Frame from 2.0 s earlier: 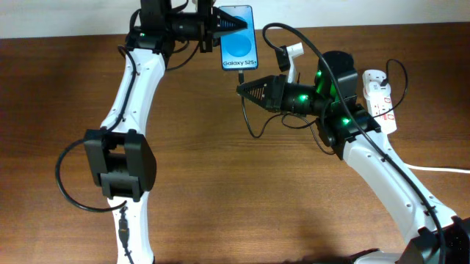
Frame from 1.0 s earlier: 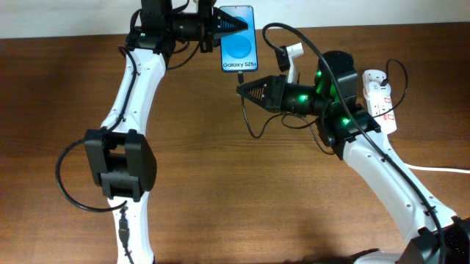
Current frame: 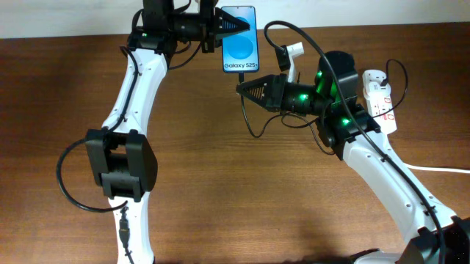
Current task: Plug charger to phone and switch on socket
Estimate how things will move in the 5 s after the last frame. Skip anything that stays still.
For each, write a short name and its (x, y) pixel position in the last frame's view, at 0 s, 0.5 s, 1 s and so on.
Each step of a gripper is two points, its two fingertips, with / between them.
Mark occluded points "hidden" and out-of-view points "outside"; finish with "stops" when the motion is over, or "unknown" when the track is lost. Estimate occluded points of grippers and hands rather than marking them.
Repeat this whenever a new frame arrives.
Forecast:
blue-screen Galaxy smartphone: (240, 40) (240, 41) (238, 49) (231, 94) (230, 119) (229, 128) (226, 130) stops
black charger cable: (314, 123) (314, 125) (312, 129) (314, 141) (316, 145) stops
robot's left gripper: (248, 28)/(248, 28) (248, 29)/(248, 29) (247, 38)/(247, 38) (238, 88)/(238, 88) (237, 119)/(238, 119) (235, 121)/(235, 121) (231, 123)/(235, 122) (221, 126)/(239, 122) (218, 127)/(236, 123) (209, 126)/(232, 122) (193, 113)/(223, 109)
robot's right gripper: (239, 87)/(239, 87) (237, 90)/(243, 95) (269, 79)/(274, 87) (273, 99)/(284, 107) (274, 100)/(286, 109) (274, 101)/(286, 110) (274, 102)/(286, 111) (274, 102)/(286, 111) (274, 102)/(286, 112) (273, 102)/(286, 112) (274, 103)/(291, 111)

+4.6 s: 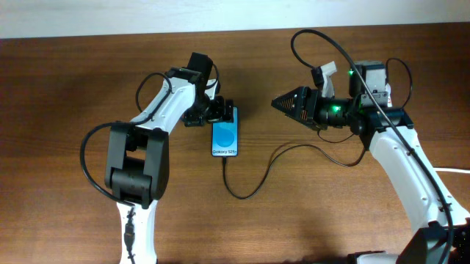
robot's left gripper: (203, 125)/(233, 121) (180, 96)/(213, 91) (154, 92)/(191, 84) (154, 92)/(191, 84) (154, 92)/(191, 84) (154, 92)/(191, 84) (154, 92)/(191, 84) (154, 92)/(191, 84) (154, 92)/(191, 84) (146, 87)/(185, 80) (132, 63)/(177, 76)
robot's right gripper: (274, 103)/(286, 112) (278, 107)/(298, 115) (310, 125)/(344, 125) (342, 139)/(387, 137) (352, 127)/(401, 126) (346, 134)/(392, 130) (327, 154)/(368, 147) (320, 163)/(358, 156) stops

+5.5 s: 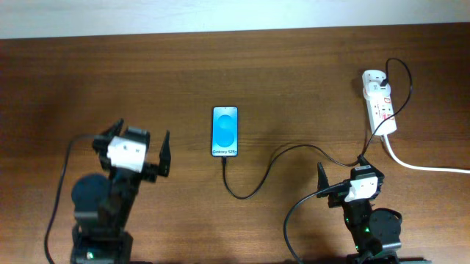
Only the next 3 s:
robot's left gripper: (122, 124)/(165, 134) (128, 150)/(170, 160) (129, 161)/(169, 169) stops

